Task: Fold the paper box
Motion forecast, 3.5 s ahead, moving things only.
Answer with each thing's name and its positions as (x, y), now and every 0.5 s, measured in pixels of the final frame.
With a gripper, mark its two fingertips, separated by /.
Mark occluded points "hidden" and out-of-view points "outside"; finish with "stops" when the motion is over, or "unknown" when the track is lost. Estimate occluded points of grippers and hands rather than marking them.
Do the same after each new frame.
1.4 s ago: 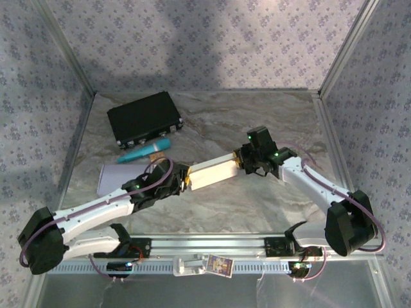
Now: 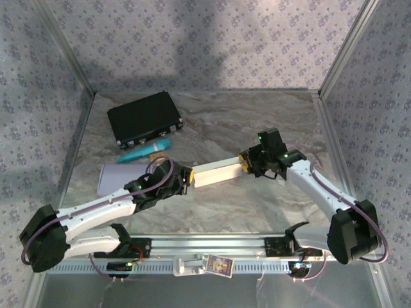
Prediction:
robot's left gripper: (192, 174)/(192, 172) (193, 174)/(194, 171) (186, 197)/(188, 191) (148, 163)/(164, 148) (100, 176)/(124, 167) (104, 172)/(126, 164) (113, 151)/(134, 147) (115, 151)/(137, 148)
robot's right gripper: (241, 159)/(243, 166) (244, 168)/(248, 175) (249, 194)/(255, 203) (271, 150)/(291, 166) (286, 160)/(311, 167) (285, 155)/(307, 161) (284, 149)/(306, 154) (278, 146)/(300, 149)

